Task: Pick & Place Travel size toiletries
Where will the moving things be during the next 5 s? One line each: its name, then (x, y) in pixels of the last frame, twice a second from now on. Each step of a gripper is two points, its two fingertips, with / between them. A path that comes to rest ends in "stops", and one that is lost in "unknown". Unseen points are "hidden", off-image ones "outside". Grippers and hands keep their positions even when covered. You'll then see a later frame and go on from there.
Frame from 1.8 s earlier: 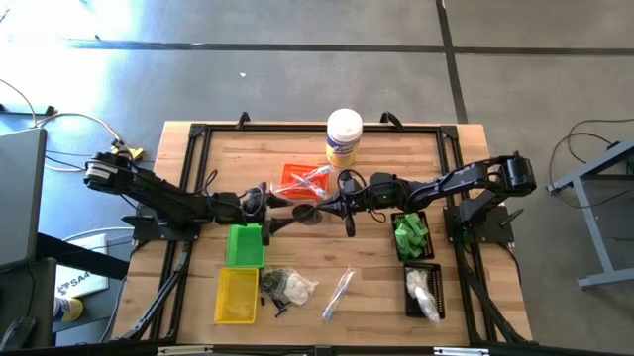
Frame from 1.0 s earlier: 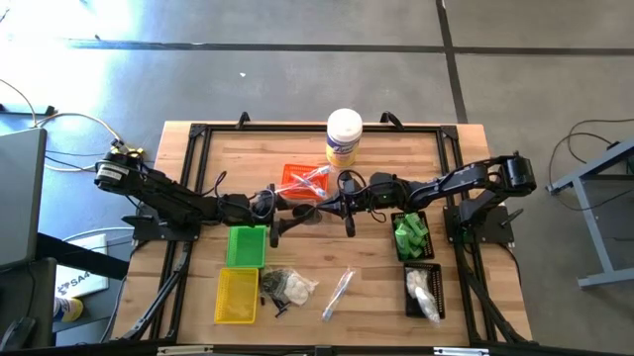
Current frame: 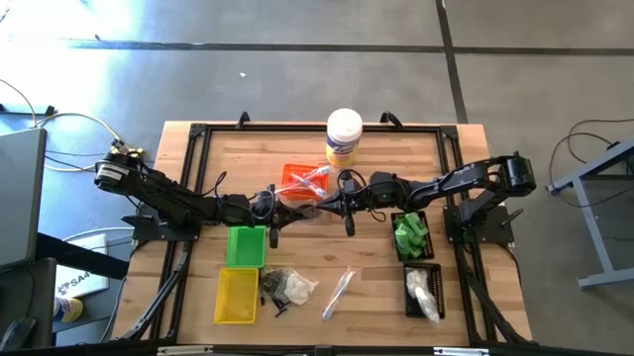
bagged round black item: (307, 212) (307, 212) (307, 212) (306, 212) (300, 209) (283, 219) (262, 233) (241, 246) (232, 246) (235, 241) (240, 243)
robot's left gripper: (304, 214)/(304, 216) (304, 214)/(304, 216) (304, 214)/(304, 216) (304, 215)/(304, 217) (297, 212)/(297, 213) (278, 215)/(278, 216) (258, 234)/(258, 235) (235, 246)/(235, 246) (221, 249)/(222, 249) (231, 233)/(232, 233) (232, 232)/(235, 233)
robot's right gripper: (318, 206)/(318, 206) (318, 206)/(318, 206) (317, 206)/(317, 206) (318, 211)/(317, 205) (332, 191)/(332, 175) (331, 178)/(334, 164) (331, 170)/(336, 156) stops

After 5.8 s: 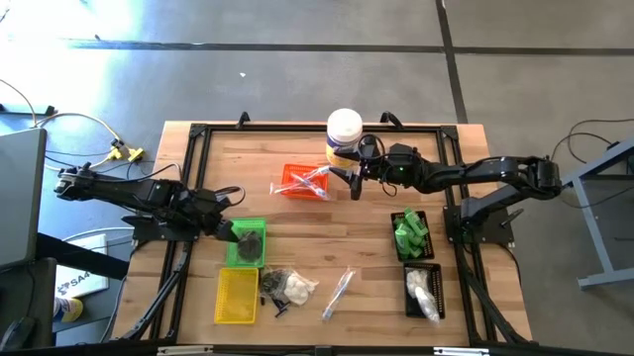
bag of white cotton balls: (298, 288) (298, 288) (298, 288) (298, 288) (298, 288) (298, 288) (298, 288) (298, 288) (298, 288) (297, 274) (296, 260)
robot's left gripper: (233, 238)/(239, 241) (257, 215)/(258, 223) (275, 208)/(276, 218) (284, 231)/(283, 244) (275, 243)/(274, 258) stops
robot's right gripper: (331, 168)/(335, 155) (330, 176)/(332, 162) (331, 191)/(330, 177) (338, 237)/(335, 221) (342, 257)/(340, 240) (337, 272)/(333, 256) (347, 292)/(342, 277) (353, 290)/(348, 275) (351, 289)/(347, 278) (349, 284)/(349, 283) (358, 285)/(358, 285)

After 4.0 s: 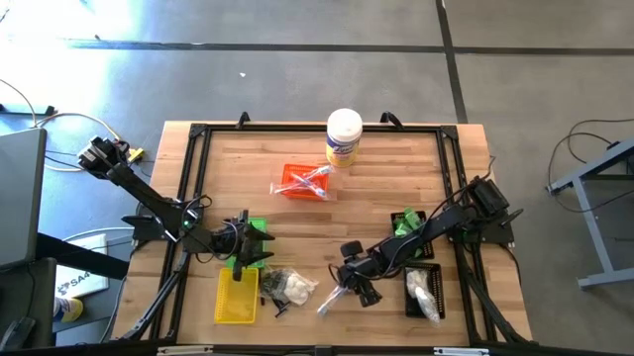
wrapped toothbrush: (338, 294) (339, 290) (341, 286) (333, 266) (324, 242) (314, 218) (303, 194) (296, 184) stops
bag of white cotton balls: (298, 288) (297, 274) (296, 260) stops
robot's left gripper: (275, 241)/(274, 255) (275, 241)/(274, 255) (275, 241)/(274, 255) (275, 241)/(274, 255) (275, 238)/(274, 253) (281, 214)/(284, 227) (290, 188)/(292, 202) (291, 177)/(293, 191) (291, 180)/(292, 192) (291, 179)/(291, 184) (291, 181)/(291, 184)
robot's right gripper: (351, 289)/(347, 278) (349, 284)/(349, 283) (358, 285)/(358, 285) (365, 272)/(365, 271) (351, 248)/(351, 247) (334, 223)/(334, 222) (323, 198)/(323, 197) (308, 192)/(308, 192) stops

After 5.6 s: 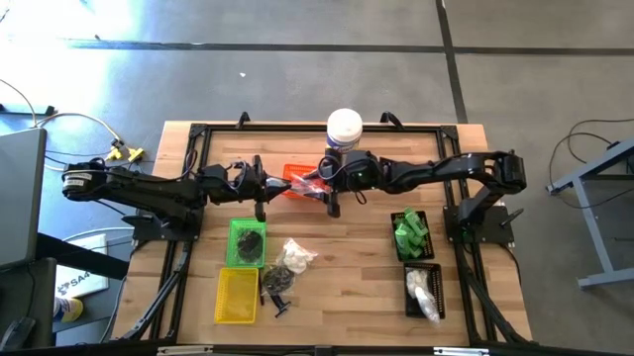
wrapped toothbrush: (293, 185) (297, 181) (303, 178) (307, 176) (308, 174) stops
robot's left gripper: (292, 183)/(292, 185) (288, 172)/(289, 174) (294, 166)/(295, 168) (299, 163)/(300, 165) (295, 162)/(296, 164) (300, 170)/(302, 172) (304, 163)/(310, 173) (309, 158)/(316, 169) (321, 180)/(322, 182) (306, 221)/(306, 221) (300, 237)/(300, 237)
robot's right gripper: (306, 194)/(306, 179) (328, 180)/(334, 160) (330, 181)/(336, 161) (353, 174)/(361, 154) (358, 175)/(366, 155) (359, 176)/(367, 156) (359, 177)/(367, 157) (357, 176)/(365, 155) (359, 175)/(365, 157) (359, 188)/(361, 174) (358, 188)/(360, 175)

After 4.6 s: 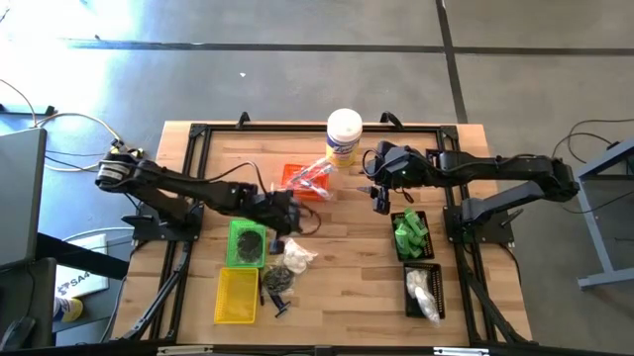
robot's left gripper: (302, 230)/(302, 231) (299, 237)/(299, 237) (295, 230)/(292, 244) (288, 246)/(284, 261) (286, 254)/(283, 269) (288, 258)/(286, 269) (288, 263)/(288, 263) (288, 261)/(287, 268) (286, 265)/(286, 266) (291, 261)/(290, 268) (297, 256)/(295, 266)

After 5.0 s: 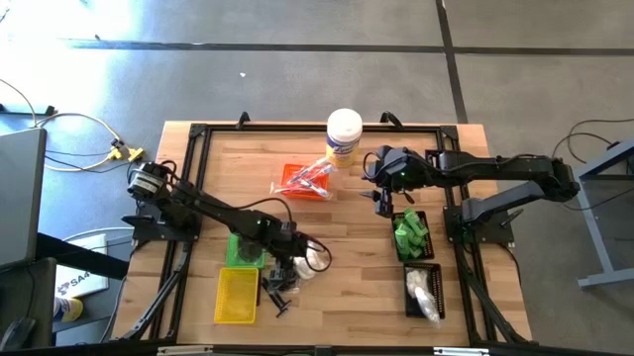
bag of white cotton balls: (307, 261) (307, 261) (309, 262) (310, 263) (310, 263) (307, 260) (302, 238) (308, 193) (312, 195) (316, 195) (318, 195)
robot's left gripper: (297, 256)/(295, 266) (300, 262)/(299, 271) (304, 263)/(302, 272) (305, 263)/(303, 271) (304, 267)/(304, 267) (301, 264)/(301, 264) (296, 237)/(296, 237) (298, 194)/(298, 194) (302, 195)/(302, 195) (307, 196)/(307, 196) (309, 194)/(309, 194)
robot's right gripper: (361, 193)/(363, 180) (363, 195)/(365, 181) (363, 195)/(365, 181) (362, 197)/(363, 184) (362, 197)/(363, 184) (362, 197)/(363, 184) (364, 197)/(365, 184) (366, 195)/(366, 181) (352, 196)/(351, 182) (343, 203)/(340, 182) (320, 209)/(317, 185)

